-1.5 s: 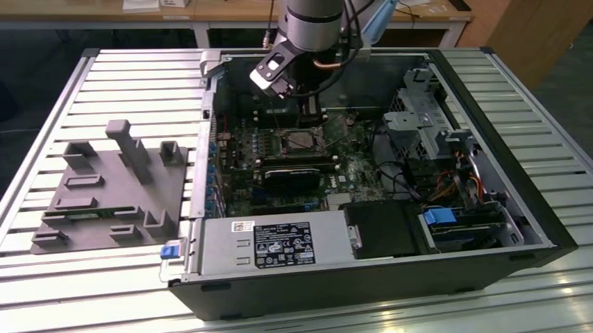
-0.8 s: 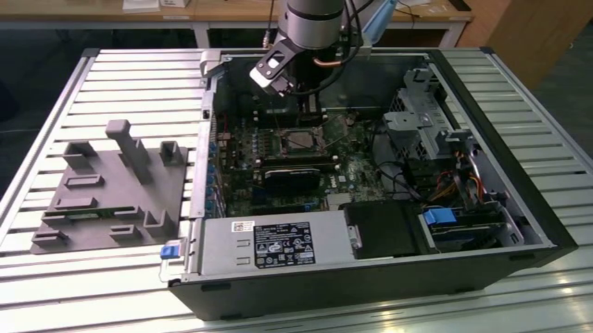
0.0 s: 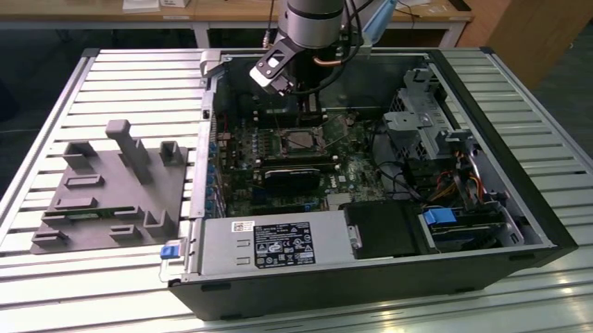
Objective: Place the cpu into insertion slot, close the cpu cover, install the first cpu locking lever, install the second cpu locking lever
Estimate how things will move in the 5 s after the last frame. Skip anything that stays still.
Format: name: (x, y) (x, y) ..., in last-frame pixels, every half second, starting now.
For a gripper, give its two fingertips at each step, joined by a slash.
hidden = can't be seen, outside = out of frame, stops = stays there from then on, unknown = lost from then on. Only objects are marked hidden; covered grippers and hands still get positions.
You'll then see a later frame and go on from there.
gripper: (304, 129)/(304, 129) (305, 129)/(305, 129) (306, 129)/(306, 128) (306, 127)/(306, 126) (306, 126)/(306, 126) (308, 126)/(308, 126) (310, 125)/(310, 125) (314, 125)/(313, 125) (317, 124)/(317, 124) (321, 124)/(321, 123) (325, 123)/(325, 123)

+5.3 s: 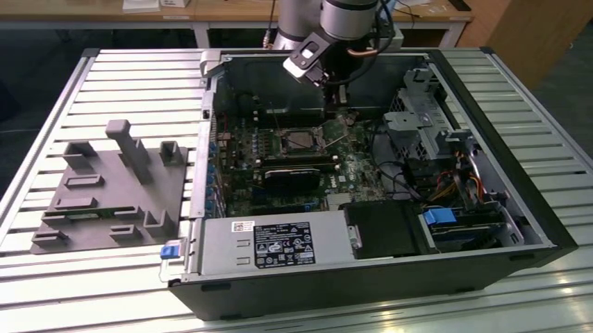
gripper: (328, 122)/(328, 122) (332, 122)/(332, 121) (336, 121)/(336, 121) (340, 120)/(340, 120) (345, 120)/(345, 119) (349, 119)/(349, 119) (350, 119)/(350, 119) stops

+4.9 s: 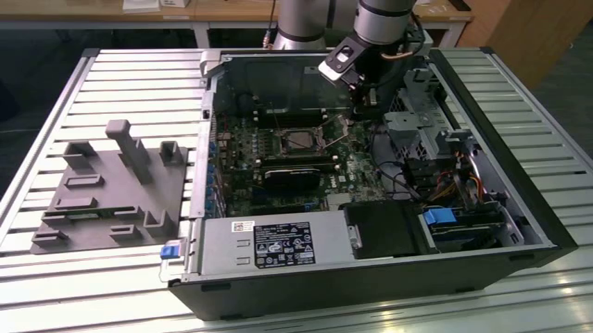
gripper: (352, 123)/(352, 123) (352, 124)/(352, 124) (352, 126)/(352, 126) (352, 127)/(352, 126) (350, 127)/(350, 127) (348, 127)/(348, 127) (346, 127)/(346, 127) (344, 127)/(344, 127) (342, 127)/(342, 127) stops

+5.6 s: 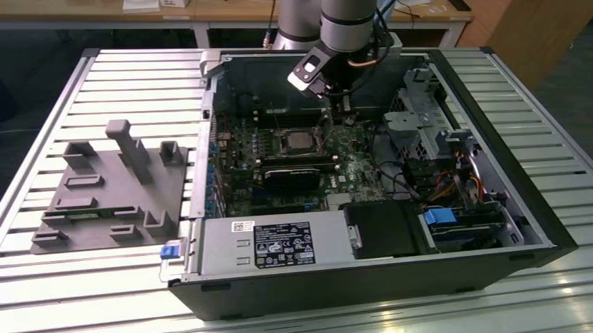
metal CPU socket cover: (324, 127) (322, 126) (320, 126) (319, 126) (309, 133) (301, 139) stops
gripper: (335, 128)/(335, 127) (332, 128)/(332, 127) (329, 128)/(329, 128) (327, 128)/(327, 128) (325, 128)/(325, 128) (324, 128)/(324, 128) (324, 128)/(324, 128) (318, 129)/(318, 129) stops

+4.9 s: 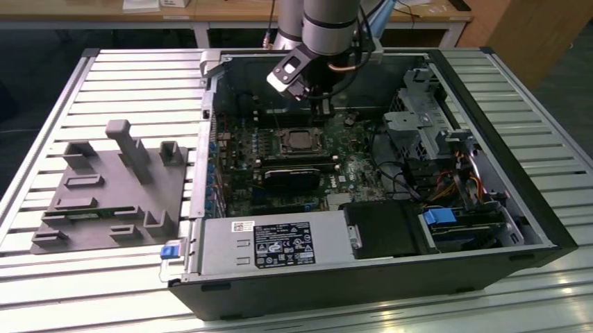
gripper: (315, 129)/(315, 129) (315, 132)/(315, 132) (312, 134)/(312, 134) (308, 135)/(308, 135) stops

